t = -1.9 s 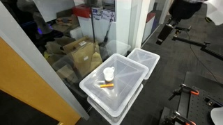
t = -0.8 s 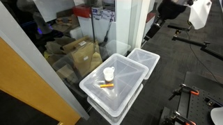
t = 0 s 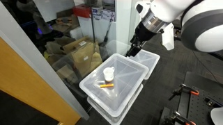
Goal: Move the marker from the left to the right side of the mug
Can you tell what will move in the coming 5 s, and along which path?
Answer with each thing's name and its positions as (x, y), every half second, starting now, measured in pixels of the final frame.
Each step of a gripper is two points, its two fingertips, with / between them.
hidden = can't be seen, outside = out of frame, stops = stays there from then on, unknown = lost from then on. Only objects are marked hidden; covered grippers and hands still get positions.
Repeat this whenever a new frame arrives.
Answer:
gripper: (131, 42)/(128, 54) (124, 49)/(123, 62) (115, 54)/(115, 66) (108, 62)/(108, 75) (108, 70)/(108, 83) (108, 76)/(108, 88) (106, 78)/(107, 90) (104, 79)/(105, 90) (104, 79)/(105, 91) (106, 79)/(106, 90) (107, 81)/(108, 91)

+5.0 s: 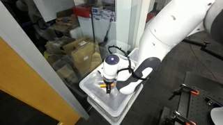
gripper: (107, 81)/(108, 91) (105, 81)/(105, 91) (103, 83)/(104, 93) (102, 83)/(103, 93) (102, 82)/(103, 91) (103, 82)/(103, 91) (103, 84)/(103, 91) (102, 87)/(102, 88) (101, 87)/(101, 89) (97, 85)/(97, 87) (96, 78)/(96, 80)

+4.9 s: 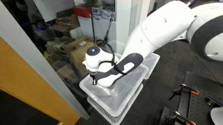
orange marker: hidden (105, 70) (113, 67) (121, 64) (129, 61) (129, 62) (127, 62) (125, 64) (123, 66) stops
gripper: (96, 80)/(96, 83) (100, 69)/(99, 71) (111, 60)/(110, 62) (120, 57)/(119, 58) (125, 56)/(124, 57) (127, 57)/(125, 58) (125, 57)/(124, 58) (124, 59)/(122, 60) (125, 58)/(120, 60) (127, 55)/(120, 58) (129, 55)/(121, 58)

